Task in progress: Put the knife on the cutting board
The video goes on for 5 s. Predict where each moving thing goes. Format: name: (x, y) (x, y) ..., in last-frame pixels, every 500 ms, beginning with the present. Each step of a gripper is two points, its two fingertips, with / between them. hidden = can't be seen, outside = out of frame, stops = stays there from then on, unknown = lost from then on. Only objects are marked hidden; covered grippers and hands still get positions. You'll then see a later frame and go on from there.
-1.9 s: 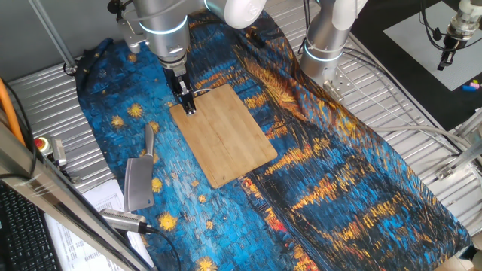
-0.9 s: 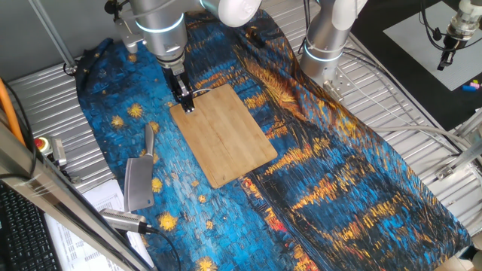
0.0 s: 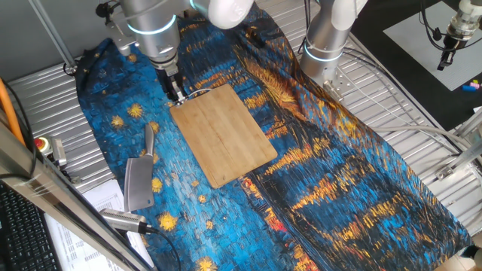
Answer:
gripper: (178, 105)/(178, 105) (170, 108)/(170, 108) (159, 114)/(159, 114) (148, 121)/(148, 121) (147, 123)/(147, 123) (147, 123)/(147, 123) (147, 126)/(147, 126) (146, 133)/(146, 133) (148, 141)/(139, 142) (151, 142)/(139, 143) (150, 146)/(143, 146)

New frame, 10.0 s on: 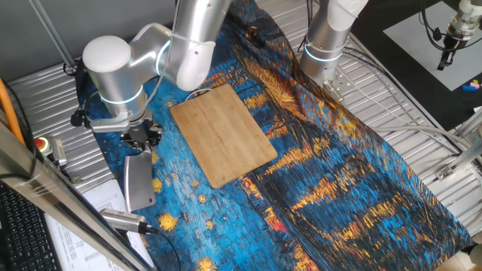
steel cleaver knife: (141, 175) (142, 172) (148, 168) (155, 164) (161, 160) (163, 158) (163, 158) (165, 157) (173, 151) (188, 142) (194, 141)
gripper: (152, 149)/(145, 149) (151, 146)/(144, 147) (156, 142)/(149, 143) (162, 138)/(155, 139) (166, 135)/(159, 136) (169, 133)/(162, 134) (169, 133)/(162, 135) (169, 133)/(162, 134) (175, 126)/(168, 128) (189, 118)/(182, 121) (196, 116)/(190, 118)

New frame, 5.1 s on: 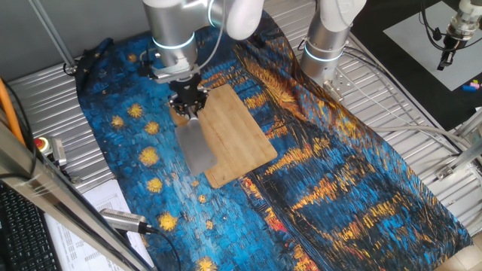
steel cleaver knife: (194, 141) (194, 141) (201, 139) (212, 137) (219, 139) stops
gripper: (196, 116)/(190, 118) (196, 116)/(189, 118) (200, 114)/(194, 116) (210, 110)/(204, 113) (217, 114)/(211, 117) (218, 113)/(212, 116) (218, 114)/(212, 117) (218, 114)/(212, 117) (219, 113)/(211, 117) (214, 112)/(204, 116) (203, 108)/(194, 111)

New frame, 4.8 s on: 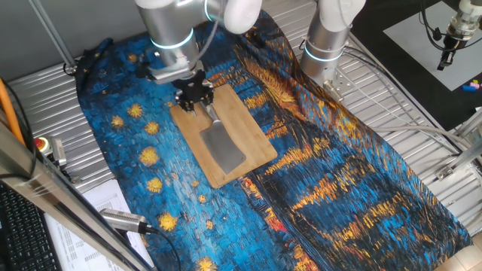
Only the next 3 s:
gripper: (207, 110)/(196, 114) (189, 107)/(186, 107) (171, 103)/(171, 103) (169, 102)/(169, 102) (169, 102)/(169, 102) (167, 96)/(167, 96) (162, 85)/(162, 85)

